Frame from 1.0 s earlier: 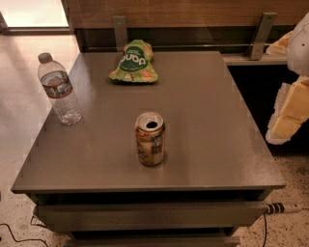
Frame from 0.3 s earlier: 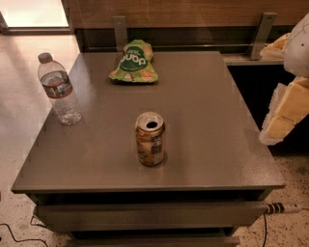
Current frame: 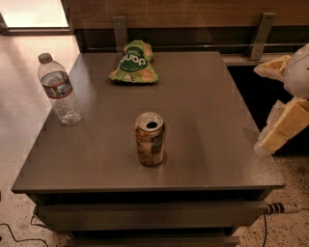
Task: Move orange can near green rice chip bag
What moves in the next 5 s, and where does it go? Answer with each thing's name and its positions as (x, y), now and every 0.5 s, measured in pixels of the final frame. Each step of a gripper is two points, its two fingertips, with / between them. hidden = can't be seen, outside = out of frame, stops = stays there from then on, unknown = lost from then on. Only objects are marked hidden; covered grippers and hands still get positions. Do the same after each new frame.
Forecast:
robot gripper: (255, 70)/(257, 151) (245, 79)/(248, 158) (229, 82)/(234, 158) (227, 81)/(232, 158) (216, 85)/(220, 159) (199, 92)/(202, 162) (184, 99)/(188, 168) (172, 103)/(176, 174) (161, 104)/(165, 178) (151, 110)/(153, 175) (146, 119)/(145, 162)

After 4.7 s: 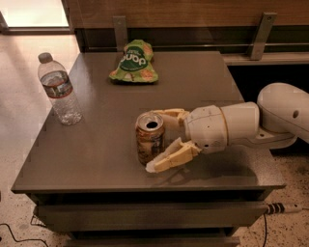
orange soda can: (151, 139) (149, 142) (147, 143) (151, 138) (169, 117) (191, 90) (206, 68) (203, 62) (195, 60) (187, 61) (184, 62)
robot gripper: (148, 114)/(148, 169) (145, 121)/(143, 158) (143, 123)/(141, 154) (147, 118)/(144, 148) (166, 97)/(162, 124) (189, 72)/(183, 94) (205, 52)/(198, 71) (202, 48)/(195, 65) (194, 48)/(186, 62) (186, 50)/(179, 62) (183, 52)/(176, 63)

